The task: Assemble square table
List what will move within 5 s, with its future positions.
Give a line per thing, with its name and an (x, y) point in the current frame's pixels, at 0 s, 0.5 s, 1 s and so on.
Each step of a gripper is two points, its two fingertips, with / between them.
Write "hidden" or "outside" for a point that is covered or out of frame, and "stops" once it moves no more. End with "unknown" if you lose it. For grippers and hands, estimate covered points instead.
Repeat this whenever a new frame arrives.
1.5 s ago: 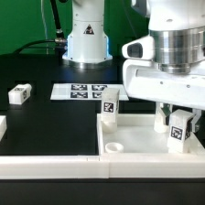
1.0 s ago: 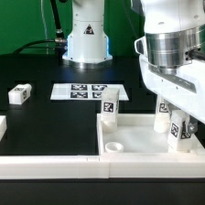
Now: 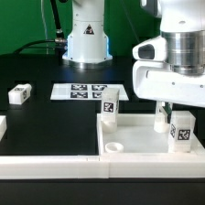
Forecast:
gripper: (175, 124)/outside (162, 131)/(201, 128) (172, 130)/(190, 130) (171, 128)/(188, 133) (173, 127)/(181, 133) (176, 126)/(175, 133) (176, 125)/(174, 136) (145, 108)/(145, 122) (146, 109)/(145, 122) (93, 93)/(98, 102) (85, 93)/(101, 100)

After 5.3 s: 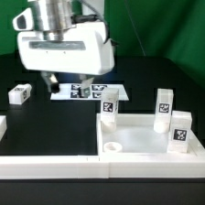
white table leg: (20, 94) (20, 94) (20, 94) (20, 94) (20, 94) (20, 94) (20, 94) (20, 94) (23, 90) (31, 83) (39, 76)
gripper: (67, 93)/(90, 97) (36, 93)/(64, 95) (33, 93)/(59, 93) (17, 92)/(43, 91) (6, 86)/(29, 83) (5, 89)/(29, 87) (6, 92)/(28, 91) (12, 92)/(22, 91) (12, 92)/(22, 91) (27, 73)/(39, 71) (26, 78)/(39, 77)

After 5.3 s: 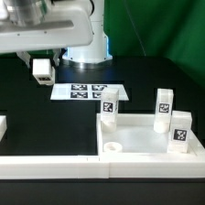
white table leg: (44, 72) (51, 78) (84, 83) (109, 88) (118, 97) (118, 106) (116, 115) (114, 124) (112, 129) (112, 127) (112, 127)
gripper: (35, 66)/(50, 65) (27, 69)/(43, 68) (88, 72)/(106, 71) (107, 77)/(124, 76) (110, 86)/(128, 86) (109, 91)/(127, 92) (109, 103)/(127, 103) (106, 110)/(124, 111) (105, 116)/(122, 117) (96, 116)/(131, 118) (94, 116)/(133, 118)

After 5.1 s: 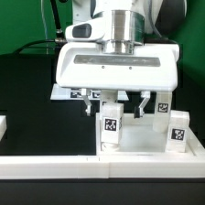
white table leg: (112, 127) (112, 127) (115, 127) (115, 128) (114, 128) (113, 128) (114, 128) (113, 129) (114, 129) stops
gripper: (95, 116)/(133, 118) (101, 113)/(139, 114) (100, 118)/(138, 119) (110, 118)/(126, 120) (110, 120)/(121, 124) (113, 120)/(115, 126) (113, 118)/(139, 127) (103, 120)/(139, 123) (99, 123)/(137, 122) (109, 122)/(126, 124) (117, 119)/(124, 125)

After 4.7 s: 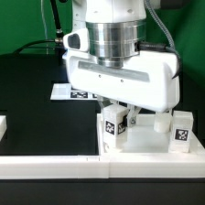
gripper: (113, 120)/(126, 125) (120, 118)/(124, 125) (114, 118)/(133, 129) (105, 120)/(141, 126) (102, 122)/(133, 122) (109, 121)/(126, 123) (119, 118)/(126, 125) (125, 119)/(139, 132) (116, 121)/(150, 130) (98, 123)/(136, 126) (104, 124)/(132, 125)

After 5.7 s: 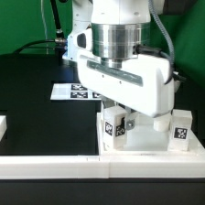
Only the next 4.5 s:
gripper: (113, 122)/(126, 127) (119, 122)/(120, 128) (113, 121)/(138, 129) (106, 122)/(141, 127) (101, 126)/(136, 126) (109, 125)/(125, 128) (116, 122)/(121, 129) (116, 123)/(120, 130) (102, 123)/(135, 131) (92, 127)/(131, 127)

